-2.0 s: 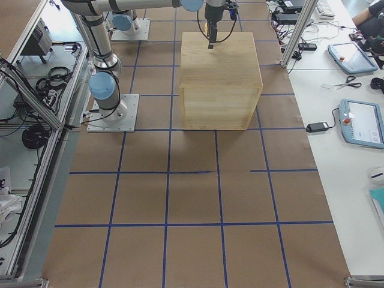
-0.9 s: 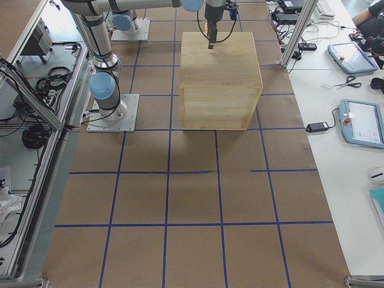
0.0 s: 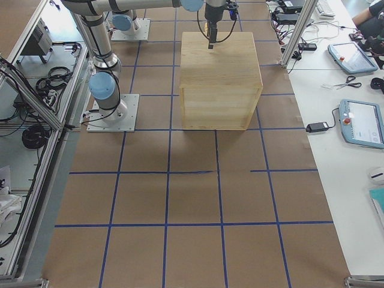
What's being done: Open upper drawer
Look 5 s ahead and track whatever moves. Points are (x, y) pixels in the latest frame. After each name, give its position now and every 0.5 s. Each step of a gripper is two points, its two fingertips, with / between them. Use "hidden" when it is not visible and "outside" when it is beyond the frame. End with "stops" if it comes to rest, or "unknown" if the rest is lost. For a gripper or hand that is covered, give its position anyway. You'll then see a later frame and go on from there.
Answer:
robot's left gripper: outside outside outside/(212, 2) (214, 9)/(216, 14) (217, 22)/(220, 27) (218, 32)/(220, 37) (216, 38)/(218, 42) (216, 38)/(217, 43) (215, 40)/(217, 45) (215, 41)/(216, 47) (215, 43)/(216, 48)

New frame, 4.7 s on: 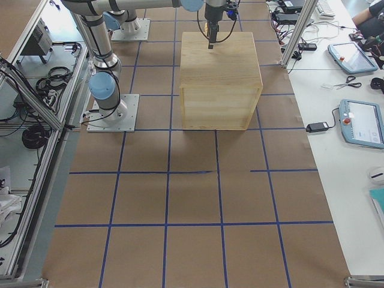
wooden upper drawer: hidden hidden hidden hidden hidden (218, 52) (218, 50) (218, 48) (217, 46) stops
robot's left gripper: (215, 42)/(216, 47) (215, 43)/(216, 48) (216, 42)/(216, 48) (216, 41)/(216, 47) (217, 39)/(217, 45) (219, 36)/(218, 43) (220, 33)/(220, 39) (221, 30)/(221, 36) (221, 27)/(221, 33) (222, 24)/(221, 31) (222, 23)/(221, 29)

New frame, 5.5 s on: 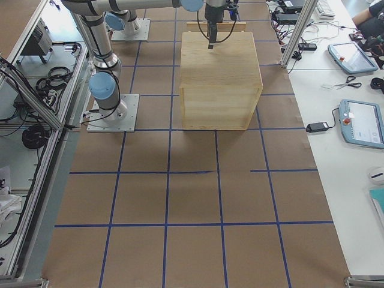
wooden upper drawer: (217, 43) (217, 43) (217, 43) (217, 42) (217, 41) (217, 40) (217, 39) (217, 38) stops
robot's left gripper: (222, 25)/(221, 31) (222, 26)/(221, 32) (222, 26)/(221, 31) (221, 27)/(221, 33) (223, 25)/(221, 31) (223, 24)/(222, 30) (224, 22)/(222, 29) (224, 21)/(222, 28) (224, 19)/(223, 26) (224, 16)/(222, 23) (219, 7)/(218, 14)

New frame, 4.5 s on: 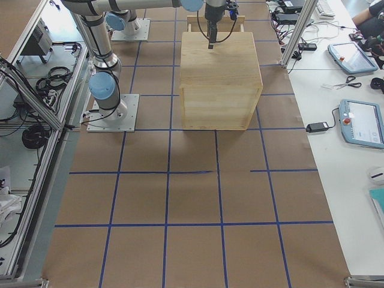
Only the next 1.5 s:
robot's left gripper: (224, 16)/(222, 24) (220, 8)/(218, 15) outside outside

